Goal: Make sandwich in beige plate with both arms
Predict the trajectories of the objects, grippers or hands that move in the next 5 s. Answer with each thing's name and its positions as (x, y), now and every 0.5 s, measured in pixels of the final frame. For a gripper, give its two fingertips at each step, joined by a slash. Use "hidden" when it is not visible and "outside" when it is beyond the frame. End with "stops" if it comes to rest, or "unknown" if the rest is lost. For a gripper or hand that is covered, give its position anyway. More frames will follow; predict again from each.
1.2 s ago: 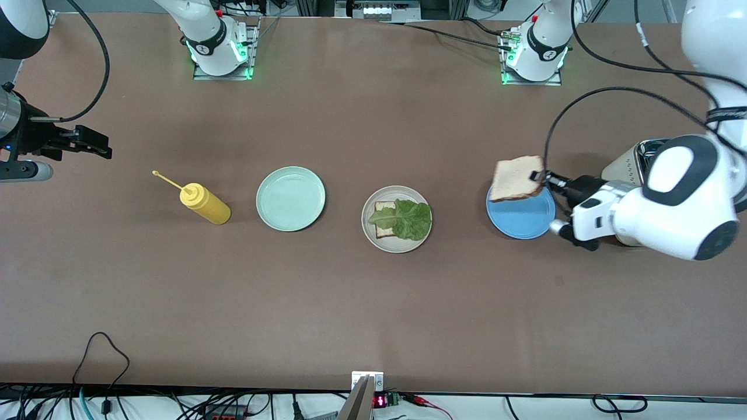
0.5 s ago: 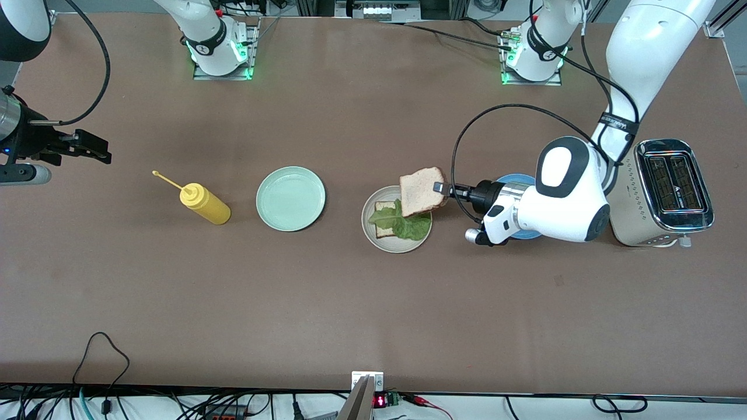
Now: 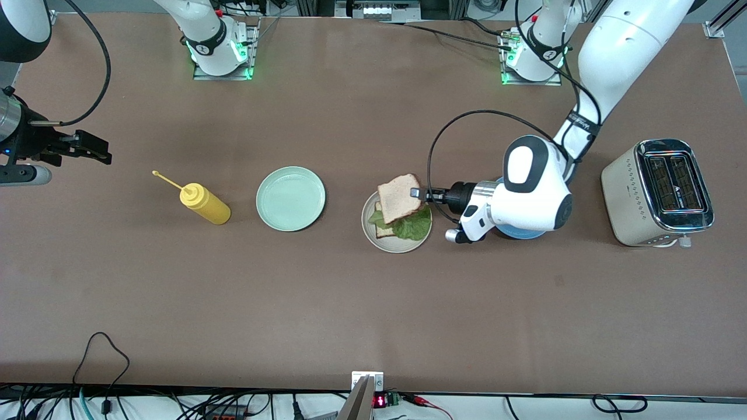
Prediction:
robot's left gripper: (410, 192)/(413, 192) (404, 197)/(406, 197) (405, 199)/(407, 200) (407, 201)/(409, 201) (406, 204)/(411, 206) (409, 211)/(423, 217) (431, 217)/(443, 223) (454, 200)/(474, 207) (518, 203)/(543, 209) (553, 201)/(589, 204) (626, 192)/(669, 190)

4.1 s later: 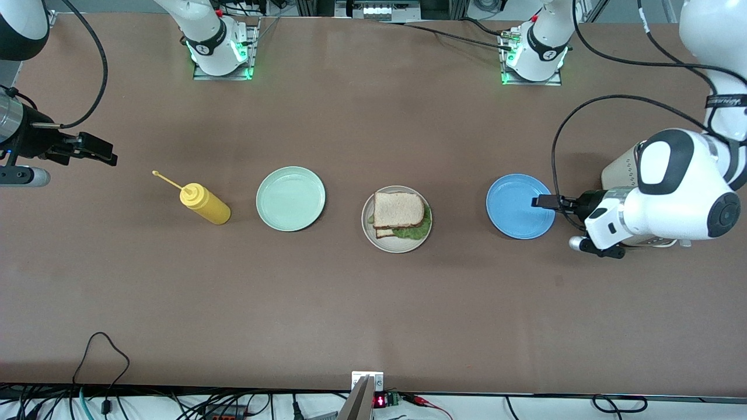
robot's left gripper: (531, 202)/(558, 209) (566, 201)/(604, 203) (637, 186)/(681, 183) (635, 157)/(679, 155) (628, 139)/(674, 137) stops

